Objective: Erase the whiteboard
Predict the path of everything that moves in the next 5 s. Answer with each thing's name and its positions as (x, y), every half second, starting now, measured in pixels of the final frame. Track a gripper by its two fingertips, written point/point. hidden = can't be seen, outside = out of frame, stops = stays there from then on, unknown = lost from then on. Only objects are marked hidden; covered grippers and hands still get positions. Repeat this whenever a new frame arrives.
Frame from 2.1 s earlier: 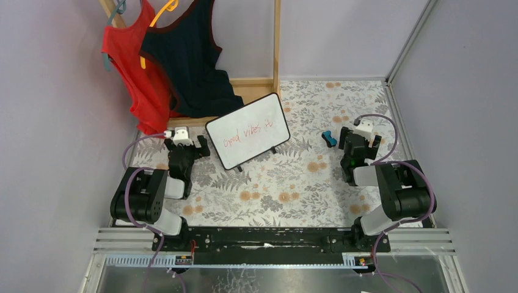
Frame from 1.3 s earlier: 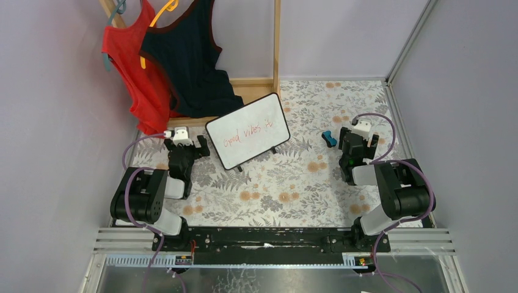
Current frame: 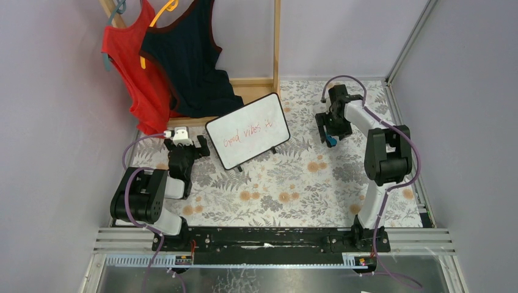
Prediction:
blue bone-shaped eraser: (329, 138) (330, 138) (331, 139) (333, 139) (334, 143) (325, 148) (317, 149) (314, 148) stops
left gripper: (167, 140)/(201, 136) (167, 140)/(201, 136) (167, 140)/(201, 136) (166, 140)/(200, 135) (152, 129)/(182, 123) (171, 123)/(190, 132) (192, 130)/(199, 133) (200, 128)/(204, 131) (209, 129)/(212, 132) (211, 128)/(213, 131) (213, 127)/(214, 130)
right gripper: (323, 142)/(341, 139) (325, 143)/(340, 141) (327, 141)/(338, 138) (329, 140)/(337, 139) (332, 139)/(335, 147) (325, 144)/(326, 152) (317, 145)/(318, 154) (314, 144)/(315, 152) stops

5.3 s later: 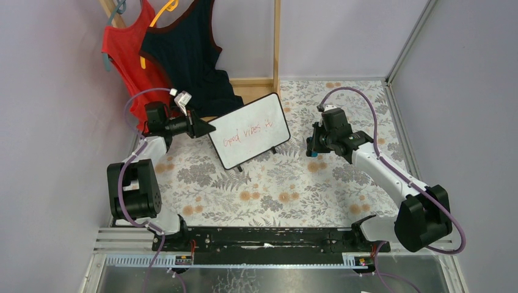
blue bone-shaped eraser: (312, 146) (309, 140) (290, 129) (275, 122) (265, 122) (264, 122) (271, 123) (271, 124) (259, 125) (257, 125) (270, 122)
right gripper: (312, 142)/(313, 151) (310, 136)/(311, 145) (290, 125)/(291, 134) (276, 118)/(278, 128) (266, 118)/(268, 128) (265, 118)/(266, 128) (270, 119)/(272, 129) (269, 120)/(271, 129) (258, 121)/(261, 131) (257, 121)/(259, 131) (269, 118)/(271, 128)

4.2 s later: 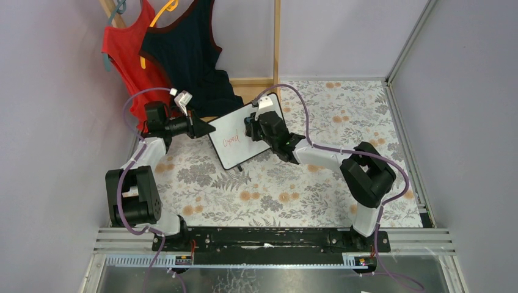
blue bone-shaped eraser: (249, 127) (262, 124) (274, 122) (275, 123) (260, 130) (259, 130) (271, 126) (281, 124) (275, 127) (253, 130) (258, 127)
right gripper: (250, 123)/(253, 133) (262, 120)/(264, 130) (272, 117)/(275, 127) (273, 119)/(276, 129) (259, 126)/(262, 136) (258, 126)/(261, 135) (270, 122)/(273, 132) (280, 120)/(282, 130) (274, 123)/(277, 133) (254, 126)/(256, 136) (257, 123)/(260, 132)

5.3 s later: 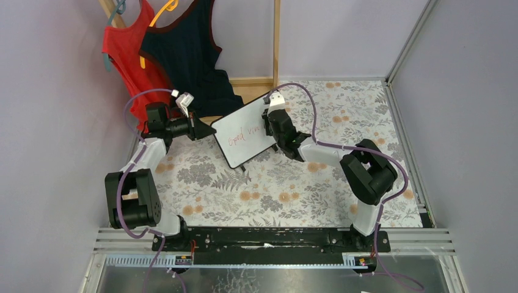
blue bone-shaped eraser: (268, 123) (265, 125) (246, 133) (255, 133) (265, 132) (250, 135) (234, 138) (246, 130) (258, 124) (242, 138) (228, 146)
right gripper: (266, 119)/(270, 129) (263, 121)/(266, 130) (245, 129)/(247, 139) (254, 129)/(256, 139) (264, 128)/(267, 138) (250, 131)/(253, 141) (234, 134)/(236, 144) (246, 126)/(248, 136) (258, 119)/(260, 129) (242, 134)/(244, 143) (229, 142)/(231, 151)

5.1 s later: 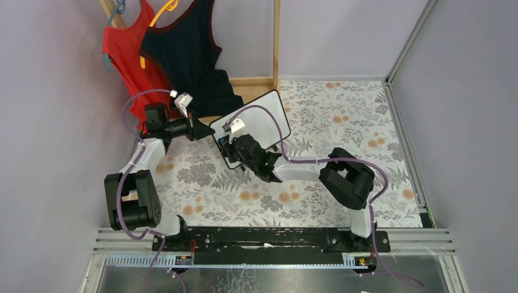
blue bone-shaped eraser: (224, 147) (228, 145) (252, 134) (252, 135) (231, 147) (242, 147) (261, 143) (241, 138) (225, 140) (241, 142) (269, 137)
right gripper: (226, 143)/(227, 152) (229, 141)/(231, 150) (251, 130)/(254, 139) (251, 130)/(253, 140) (231, 143)/(233, 152) (241, 143)/(244, 153) (260, 139)/(263, 148) (239, 134)/(242, 144) (226, 136)/(228, 145) (241, 138)/(243, 148) (267, 133)/(271, 142)

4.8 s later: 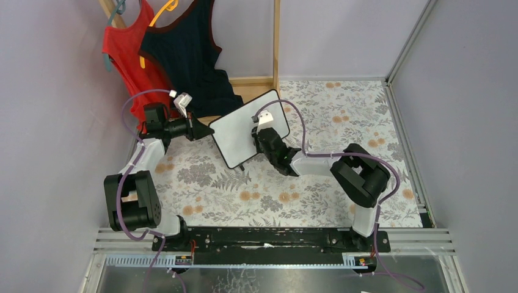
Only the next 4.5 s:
blue bone-shaped eraser: (257, 138) (292, 134) (328, 129) (343, 145) (342, 152) stops
left gripper: (214, 130)/(215, 132) (214, 130)/(215, 132) (214, 130)/(215, 132) (214, 130)/(215, 132) (214, 130)/(215, 132) (213, 130)/(214, 132) (212, 130)/(215, 133) (208, 128)/(214, 134) (187, 122)/(200, 133) (173, 121)/(186, 133)
right gripper: (257, 134)/(259, 144) (290, 131)/(295, 137) (324, 128)/(332, 130) (339, 144)/(348, 145) (338, 149)/(348, 151) (336, 151)/(351, 154) (335, 150)/(354, 153) (336, 149)/(356, 152) (340, 151)/(359, 155) (342, 152)/(364, 157)

